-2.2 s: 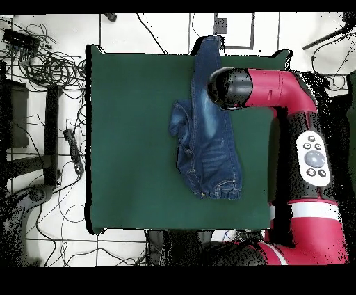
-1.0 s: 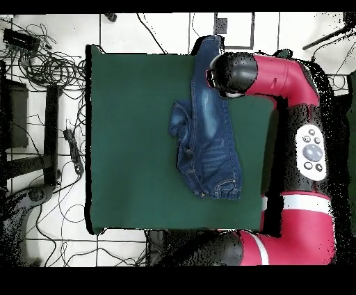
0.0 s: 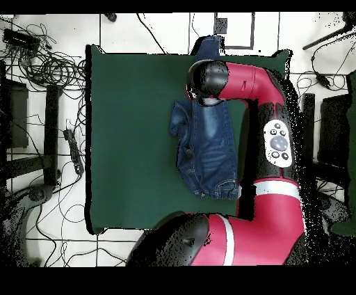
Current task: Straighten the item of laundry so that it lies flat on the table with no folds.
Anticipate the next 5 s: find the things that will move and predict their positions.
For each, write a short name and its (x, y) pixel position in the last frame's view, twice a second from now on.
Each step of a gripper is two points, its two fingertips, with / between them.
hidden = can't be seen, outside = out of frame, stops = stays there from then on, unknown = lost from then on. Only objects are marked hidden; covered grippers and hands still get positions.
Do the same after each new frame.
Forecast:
gripper: (198, 93)/(209, 90) (191, 96)/(202, 93) (187, 95)/(198, 92) (185, 90)/(196, 88) (176, 96)/(186, 93) (175, 94)/(187, 93) (185, 91)/(197, 89) (187, 98)/(199, 97) (185, 99)/(196, 98) (183, 99)/(194, 98) (181, 109)/(191, 107)

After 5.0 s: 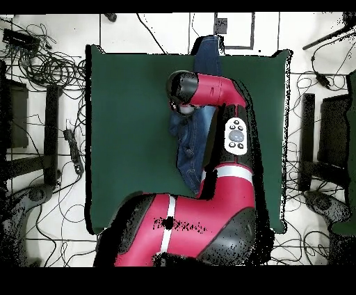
gripper: (181, 108)/(191, 107) (181, 108)/(191, 106) (177, 109)/(187, 107) (177, 104)/(187, 103) (175, 103)/(185, 103) (174, 105)/(185, 104) (172, 105)/(183, 105) (170, 107)/(180, 107) (176, 106)/(176, 106) (175, 107)/(175, 107) (172, 106)/(172, 106)

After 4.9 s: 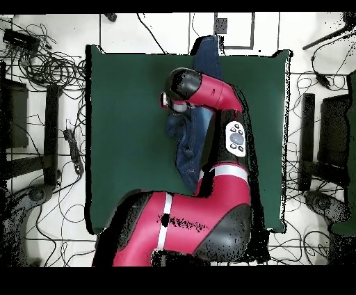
blue denim jeans: (207, 131) (206, 130) (206, 130) (205, 129) (203, 127) (201, 126) (200, 124) (199, 124) (198, 123) (196, 122) (194, 120)
gripper: (172, 107)/(172, 107) (171, 102)/(171, 102) (170, 100)/(170, 100) (167, 97)/(167, 97) (160, 94)/(160, 94) (152, 92)/(152, 92) (152, 88)/(152, 88) (151, 85)/(151, 85) (146, 85)/(146, 85) (140, 85)/(140, 85) (135, 81)/(135, 81)

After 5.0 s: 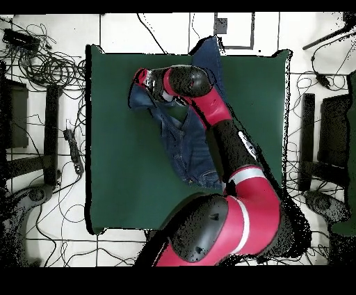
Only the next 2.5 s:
blue denim jeans: (194, 120) (190, 117) (186, 112) stops
gripper: (135, 80)/(135, 80) (134, 73)/(134, 73) (143, 57)/(143, 57) (143, 67)/(143, 67) (139, 88)/(139, 88) (143, 88)/(146, 88)

